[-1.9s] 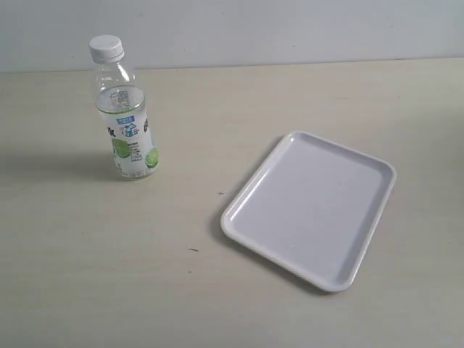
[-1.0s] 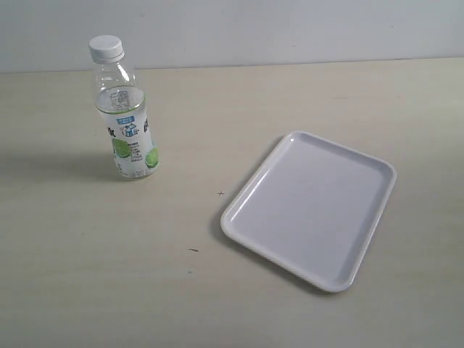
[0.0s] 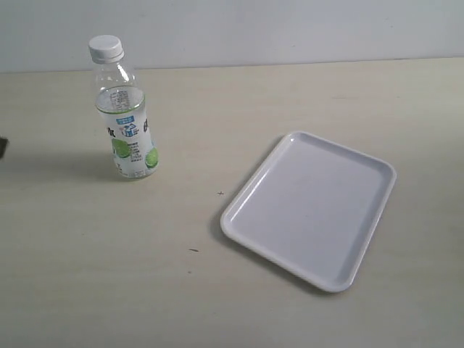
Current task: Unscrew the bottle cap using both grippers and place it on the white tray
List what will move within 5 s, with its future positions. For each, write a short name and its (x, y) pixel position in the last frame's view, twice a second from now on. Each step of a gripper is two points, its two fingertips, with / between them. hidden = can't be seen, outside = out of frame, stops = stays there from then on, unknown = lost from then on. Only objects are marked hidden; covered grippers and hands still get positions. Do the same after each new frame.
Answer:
robot's left gripper: outside (72, 174)/(73, 174) outside outside (70, 141)/(70, 141) (117, 159)/(117, 159) (87, 156)/(87, 157) (101, 172)/(101, 172) (80, 151)/(100, 170) (115, 146)/(138, 170) (117, 121)/(147, 149)

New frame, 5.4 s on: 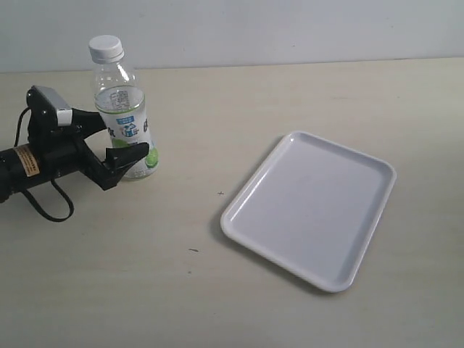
clear plastic bottle with lime label: (125, 118) (125, 118) (125, 118) (129, 118) (134, 118) (142, 120) (146, 123) stops
white bottle cap: (106, 48) (106, 48) (106, 48) (111, 50) (118, 53) (130, 59) (139, 64) (139, 63) (141, 63) (145, 63) (146, 64)
robot's left gripper: (121, 115)/(150, 145) (130, 140)/(155, 168) (134, 138)/(160, 166) (153, 133)/(177, 161) (154, 134)/(175, 158) (166, 136)/(182, 166) (168, 139)/(182, 171) (168, 138)/(182, 171) stops
robot's right gripper: outside outside outside outside outside outside outside outside outside (214, 37)/(243, 30) (145, 50)/(182, 40)

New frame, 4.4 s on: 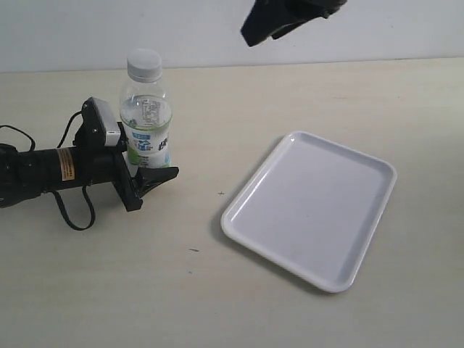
robot's right gripper: (242, 39)/(267, 33) (153, 49)/(190, 40) (136, 62)/(173, 52) (127, 67)/(164, 54) (118, 68)/(153, 50) (135, 70)/(168, 52) (140, 70)/(163, 53) (152, 80)/(148, 48) (150, 80)/(141, 44) (102, 32)/(140, 13) (126, 50)/(169, 41)

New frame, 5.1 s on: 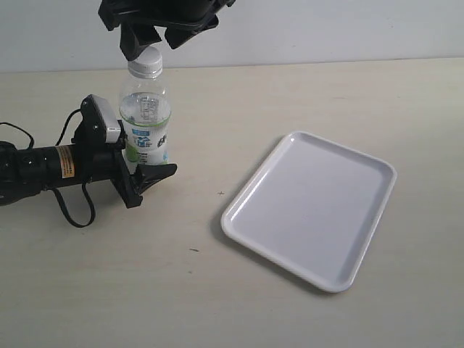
white bottle cap: (145, 59) (145, 59) (145, 59) (145, 59) (145, 59) (145, 60) (145, 60) (144, 60) (159, 63) (159, 63) (152, 61)
robot's right gripper: (126, 52)/(169, 42) (122, 61)/(164, 50) (125, 72)/(164, 60) (121, 69)/(167, 55) (123, 68)/(164, 54) (128, 68)/(161, 57) (131, 69)/(158, 56) (139, 76)/(152, 51) (163, 81)/(161, 50) (165, 82)/(156, 50) (164, 80)/(155, 46)

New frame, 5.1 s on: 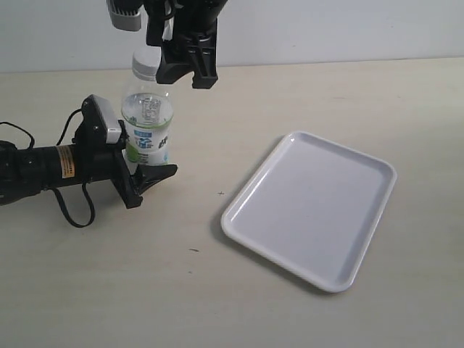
white bottle cap: (149, 61) (146, 60) (146, 60) (146, 60) (146, 60) (149, 60) (147, 59) (147, 60) (174, 50) (258, 79) (337, 152)
robot's right gripper: (164, 82)/(154, 44) (152, 74)/(156, 35) (140, 24)/(188, 6) (121, 40)/(171, 29) (122, 61)/(171, 50) (127, 64)/(167, 53) (128, 67)/(155, 52) (142, 80)/(146, 50) (147, 49)/(152, 18) (245, 39)/(263, 20) (319, 174)/(336, 159)

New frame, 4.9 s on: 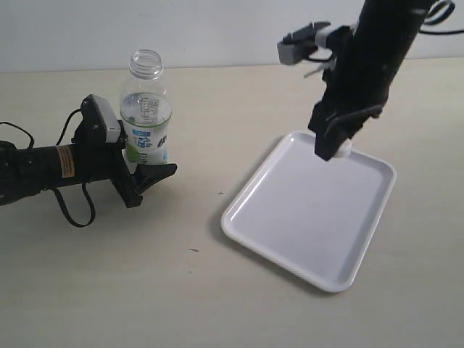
clear plastic bottle with lime label: (146, 118) (146, 118) (146, 118) (146, 118) (142, 115) (138, 114) (138, 117) stops
white bottle cap: (339, 146) (329, 174) (321, 195) stops
robot's left gripper: (163, 135)/(178, 168) (163, 135)/(178, 168) (163, 135)/(178, 168) (163, 135)/(178, 168) (160, 136)/(178, 161) (160, 137)/(179, 159) (154, 131)/(181, 161) (127, 103)/(148, 130) (62, 12)/(81, 19) outside outside
robot's right gripper: (316, 156)/(334, 141) (312, 191)/(332, 175) (306, 204)/(326, 190) (296, 208)/(333, 181) (284, 144)/(333, 123) (288, 79)/(345, 66) (303, 47)/(366, 32) (302, 50)/(365, 34) (296, 55)/(358, 43) (293, 74)/(352, 58) (322, 77)/(331, 73)

